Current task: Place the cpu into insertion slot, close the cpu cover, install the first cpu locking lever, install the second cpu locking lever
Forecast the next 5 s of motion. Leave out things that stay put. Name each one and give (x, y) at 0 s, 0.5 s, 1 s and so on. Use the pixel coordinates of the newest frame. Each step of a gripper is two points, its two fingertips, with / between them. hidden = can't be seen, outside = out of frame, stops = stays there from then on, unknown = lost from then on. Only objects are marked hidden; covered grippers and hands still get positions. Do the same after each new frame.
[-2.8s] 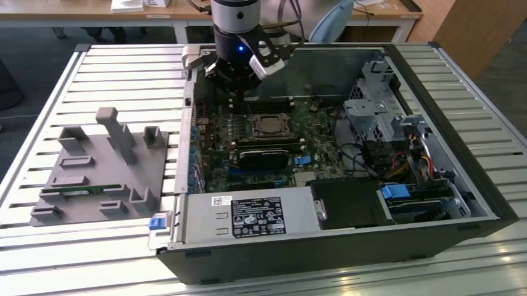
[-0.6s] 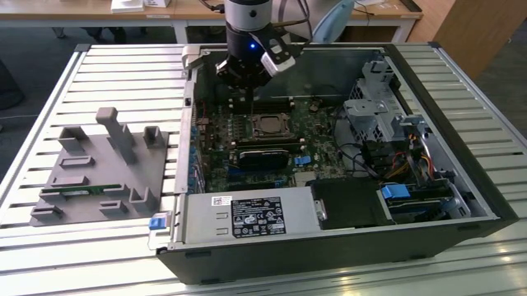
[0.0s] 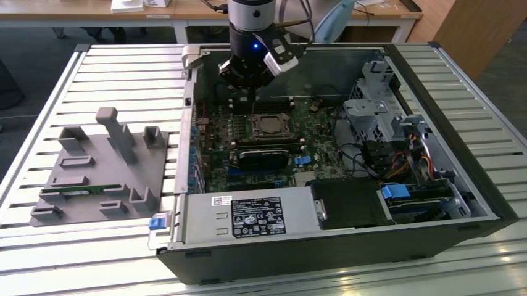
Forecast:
metal cpu locking lever: (254, 104) (263, 107) stops

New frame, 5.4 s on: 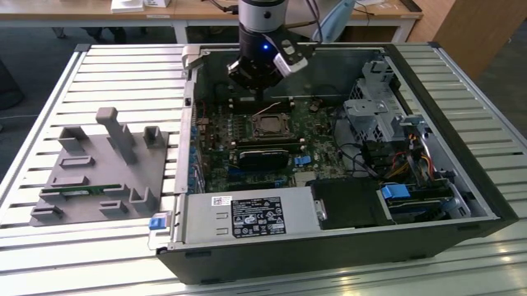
gripper: (259, 104)/(258, 104) (259, 104)/(259, 104) (260, 104)/(259, 104) (261, 104)/(260, 104) (262, 104)/(262, 104) (264, 105)/(264, 105) (266, 105)/(265, 105) (266, 106)/(266, 106) stops

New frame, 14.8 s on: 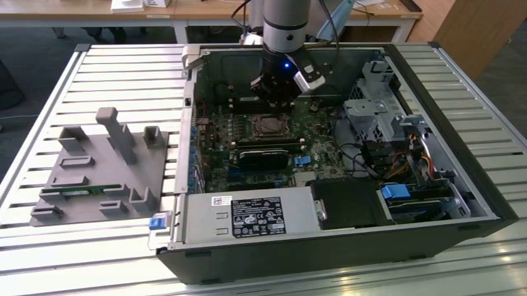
gripper: (277, 116)/(276, 116) (277, 118)/(277, 118) (277, 120)/(277, 120) (278, 122)/(277, 122) (278, 123)/(278, 123) (279, 117)/(279, 117) (279, 117)/(279, 117) (280, 122)/(280, 122) (280, 125)/(279, 125) (280, 127)/(280, 127) (280, 129)/(280, 129)

